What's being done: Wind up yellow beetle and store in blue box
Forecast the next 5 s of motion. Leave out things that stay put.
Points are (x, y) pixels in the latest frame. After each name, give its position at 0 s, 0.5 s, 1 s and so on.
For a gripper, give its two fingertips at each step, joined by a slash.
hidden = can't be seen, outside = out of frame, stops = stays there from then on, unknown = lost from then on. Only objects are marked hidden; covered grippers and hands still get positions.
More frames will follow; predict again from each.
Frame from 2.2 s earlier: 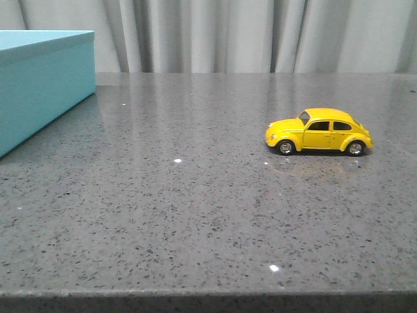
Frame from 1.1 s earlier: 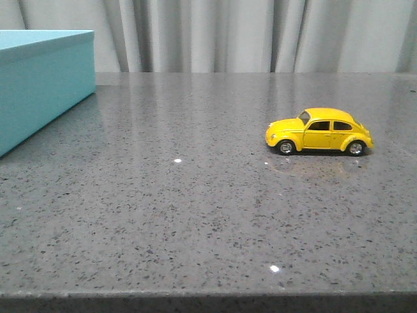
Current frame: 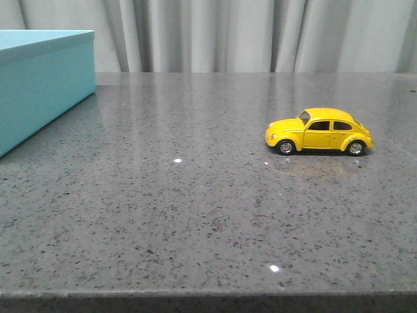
yellow toy beetle car: (319, 132) (319, 132) (319, 132) (319, 132) (319, 132) (319, 132) (319, 132) (363, 130) (332, 128) (251, 126) (109, 125)
right gripper: outside outside outside (348, 67)/(393, 70) (303, 95)/(363, 98) (300, 121)/(359, 123) (303, 123)/(361, 124) (350, 121)/(401, 122) outside outside outside

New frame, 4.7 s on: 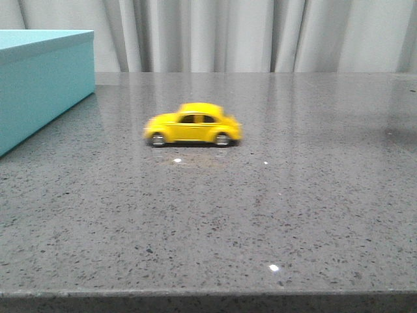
yellow toy beetle car: (193, 125) (81, 125) (80, 125) (80, 125) (81, 125) (82, 125) (90, 112) (109, 4) hidden hidden hidden
left gripper: outside outside outside (65, 47)/(74, 40) (87, 98)/(94, 91) (95, 119)/(98, 108) (105, 116)/(106, 104) (124, 1)/(124, 0) outside outside outside

